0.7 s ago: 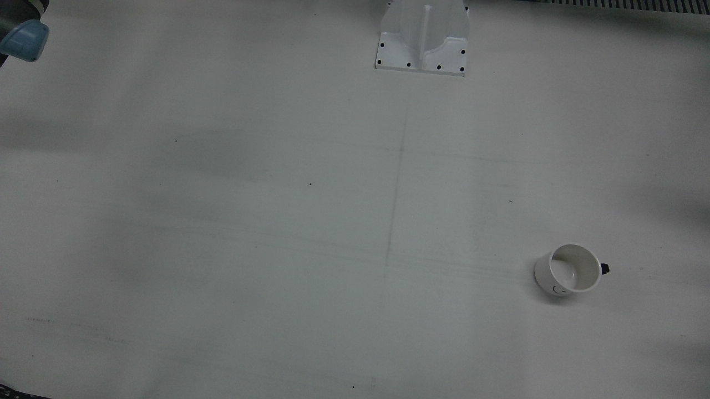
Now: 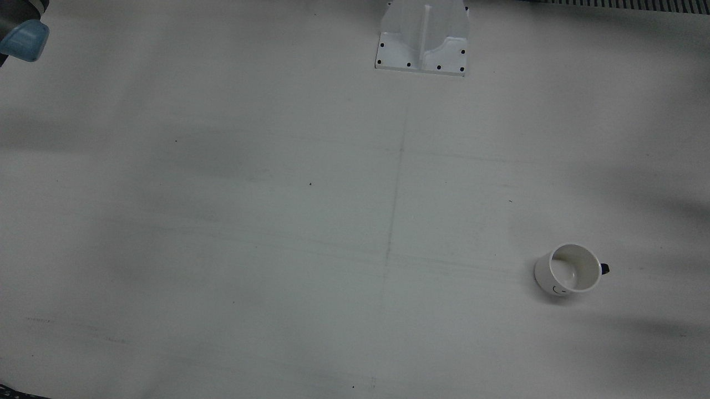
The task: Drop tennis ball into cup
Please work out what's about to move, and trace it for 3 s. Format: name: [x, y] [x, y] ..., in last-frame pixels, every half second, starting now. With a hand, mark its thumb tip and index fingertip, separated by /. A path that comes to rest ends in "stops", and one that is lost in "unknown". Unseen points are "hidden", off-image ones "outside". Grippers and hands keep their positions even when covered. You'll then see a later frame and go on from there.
yellow tennis ball: hidden hidden hidden [656, 225] [603, 251] [569, 269] [566, 274]
five-fingered robot hand: outside outside outside [609, 208]/[608, 225] [611, 212]/[619, 271] [635, 219]/[649, 303] [693, 232]/[709, 314]

